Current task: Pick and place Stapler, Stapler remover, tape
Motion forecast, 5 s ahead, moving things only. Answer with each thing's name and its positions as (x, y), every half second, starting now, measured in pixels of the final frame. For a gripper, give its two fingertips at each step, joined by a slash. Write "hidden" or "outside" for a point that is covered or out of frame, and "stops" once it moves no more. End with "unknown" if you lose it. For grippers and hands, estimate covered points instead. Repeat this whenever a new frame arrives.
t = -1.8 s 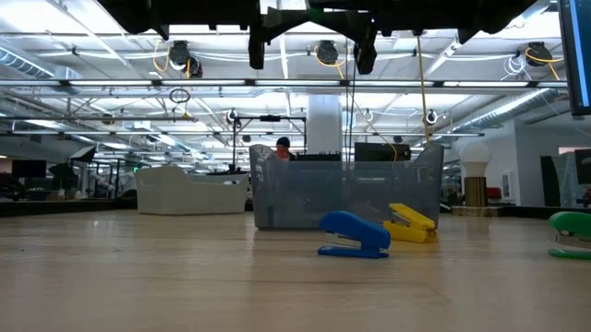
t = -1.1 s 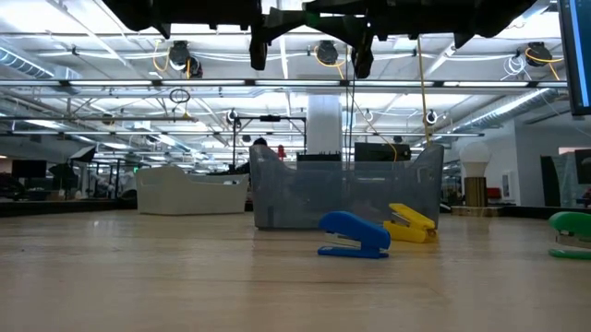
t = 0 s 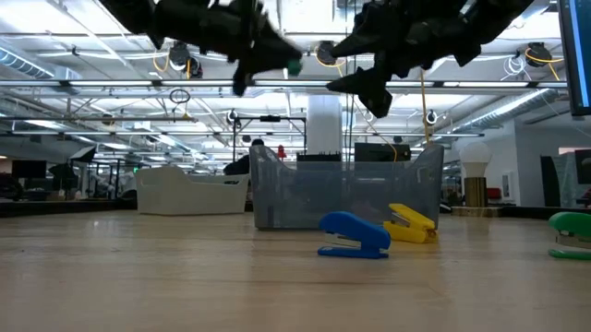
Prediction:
green stapler: (289, 64) (239, 135) (224, 165) (230, 178) hidden hidden hidden hidden hidden hidden hidden
robot's left gripper: (304, 60)/(305, 55) (231, 147)/(234, 146) (236, 165)/(238, 165) (239, 181)/(240, 182) (241, 181)/(242, 183) (241, 181)/(242, 183) (252, 136)/(256, 138) (252, 88)/(259, 80) (256, 91)/(263, 82) (248, 110)/(254, 103) (238, 124)/(243, 118)
robot's right gripper: (331, 55)/(329, 87) (328, 49)/(327, 81) (325, 60)/(327, 90) (322, 66)/(326, 94) (319, 62)/(323, 89) (319, 62)/(323, 89) (319, 76)/(325, 96) (359, 139)/(365, 146) (441, 121)/(434, 137) (505, 57)/(486, 89) outside

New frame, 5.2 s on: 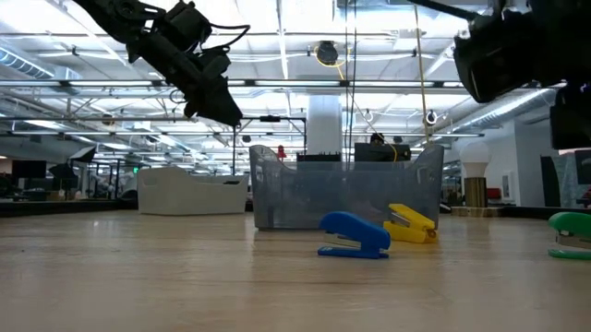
green stapler: (578, 235) (578, 235) (578, 235) (578, 235) (578, 235) (578, 235) (578, 235) (578, 235) (578, 234) (555, 198) (440, 56)
robot's left gripper: (238, 124)/(243, 119) (238, 124)/(243, 119) (238, 124)/(243, 119) (238, 124)/(243, 119) (238, 124)/(243, 119) (238, 124)/(243, 119) (238, 124)/(243, 119) (238, 124)/(243, 119) (238, 124)/(243, 119) (238, 124)/(243, 118) (261, 77)/(258, 61)
robot's right gripper: outside outside outside outside (573, 113)/(574, 142) outside outside outside outside outside (416, 52)/(421, 63)

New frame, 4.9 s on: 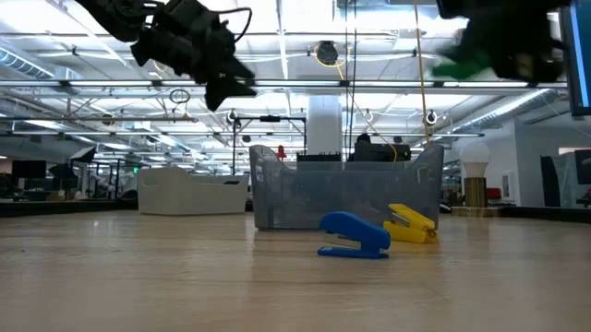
green stapler: (464, 61) (342, 35) (327, 18) (312, 1) (308, 2) (305, 2) (299, 5) (295, 11) (295, 15) (280, 59) (256, 117)
robot's left gripper: (256, 95)/(255, 81) (282, 2)/outside (289, 20)/(289, 1) (291, 21)/outside (297, 10)/outside (298, 1)/outside (304, 12)/outside (311, 4)/outside (309, 9)/(309, 0) (297, 54)/(298, 48) (237, 149)/(241, 147)
robot's right gripper: (459, 72)/(464, 84) (333, 37)/(336, 45) (314, 16)/(316, 22) outside/(304, 2) (298, 1)/(300, 8) outside/(297, 2) outside/(291, 7) (287, 2)/(289, 11) (288, 8)/(290, 22) (292, 32)/(297, 52) (298, 44)/(305, 64)

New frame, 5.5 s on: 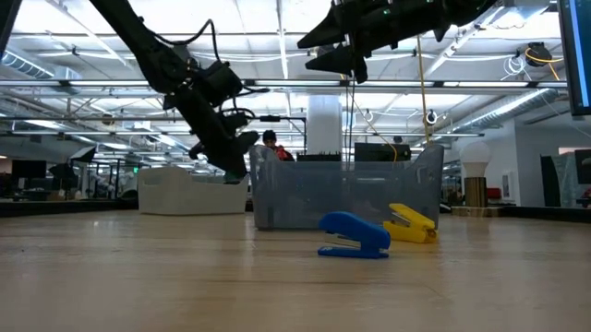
robot's left gripper: (243, 176)/(248, 176) (240, 180)/(248, 181) (250, 126)/(258, 121) (255, 92)/(258, 80) (255, 93)/(257, 81) stops
robot's right gripper: (298, 46)/(306, 66) (298, 46)/(306, 65) (332, 106)/(338, 115) (378, 98)/(368, 114) (444, 38)/(418, 70) (510, 10)/(498, 79) (424, 99)/(454, 137) (404, 174)/(440, 202) (398, 196)/(435, 220) (404, 199)/(442, 222) (398, 199)/(434, 220)

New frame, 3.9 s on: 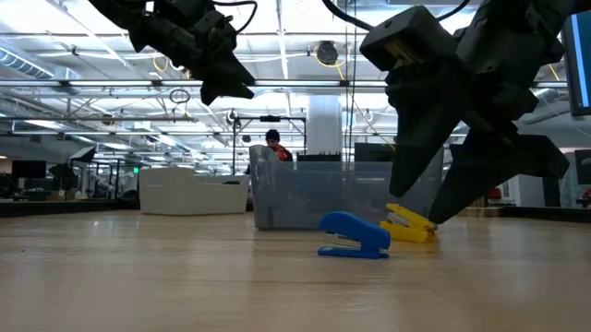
yellow stapler: (408, 225) (408, 225) (408, 225) (408, 225) (416, 222) (462, 208) (409, 96) hidden hidden hidden hidden
robot's left gripper: (253, 95)/(255, 84) (254, 95)/(255, 84) (254, 95)/(255, 84) (254, 95)/(255, 83) (255, 94)/(256, 82) (255, 93)/(256, 82) (255, 77)/(252, 60) outside outside outside outside
robot's right gripper: (398, 196)/(435, 220) (404, 199)/(442, 222) (397, 198)/(433, 220) (393, 220)/(429, 239) (394, 222)/(418, 235) (420, 228)/(430, 234) (406, 42)/(414, 55) outside/(320, 8) outside stops

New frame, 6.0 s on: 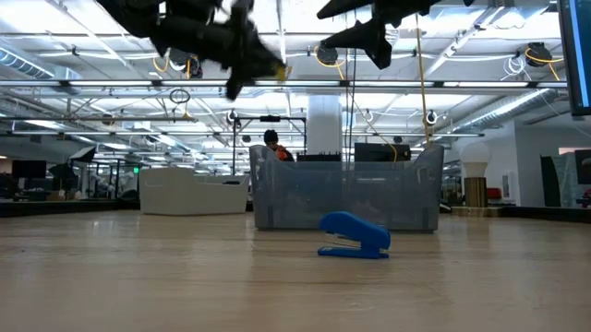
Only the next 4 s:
yellow stapler: (276, 70) (229, 152) (224, 175) hidden hidden hidden hidden hidden hidden
robot's left gripper: (288, 65)/(289, 58) (235, 153)/(239, 152) (230, 178)/(234, 177) (231, 174)/(238, 173) (255, 127)/(260, 119) (255, 42)/(250, 27) (243, 3)/outside (321, 12)/outside (367, 99)/(364, 80)
robot's right gripper: (318, 18)/(323, 44) (321, 26)/(326, 49) (321, 29)/(326, 52) (320, 29)/(325, 51) (322, 21)/(325, 46) outside/(331, 21) outside/(364, 13) outside outside

